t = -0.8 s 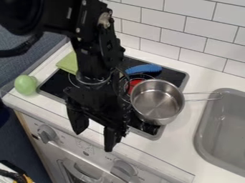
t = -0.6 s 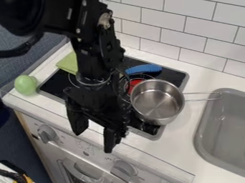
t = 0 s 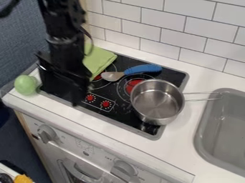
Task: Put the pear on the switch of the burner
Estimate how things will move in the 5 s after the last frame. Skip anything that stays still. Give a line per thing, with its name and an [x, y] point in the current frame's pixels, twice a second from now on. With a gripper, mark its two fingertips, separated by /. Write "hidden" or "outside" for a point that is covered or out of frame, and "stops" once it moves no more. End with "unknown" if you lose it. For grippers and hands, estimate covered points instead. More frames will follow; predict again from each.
green pear: [26, 85] [26, 85] [26, 85] [26, 85] [27, 85] [26, 87] [42, 86] [62, 83] [82, 81] [94, 87] [98, 96]
black robot gripper: [48, 92]/[75, 105] [30, 80]/[54, 90] [23, 80]/[46, 90] [16, 80]/[39, 89] [14, 86]/[37, 94] [14, 90]/[36, 98] [30, 89]/[52, 96] [49, 87]/[73, 94] [69, 86]/[93, 92] [82, 92]/[105, 99] [86, 100]/[109, 108]

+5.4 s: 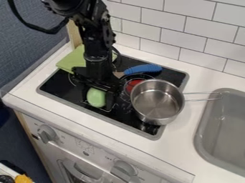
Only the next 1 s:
black robot gripper: [84, 101]/[108, 109] [79, 89]/[107, 98] [82, 70]/[111, 78]

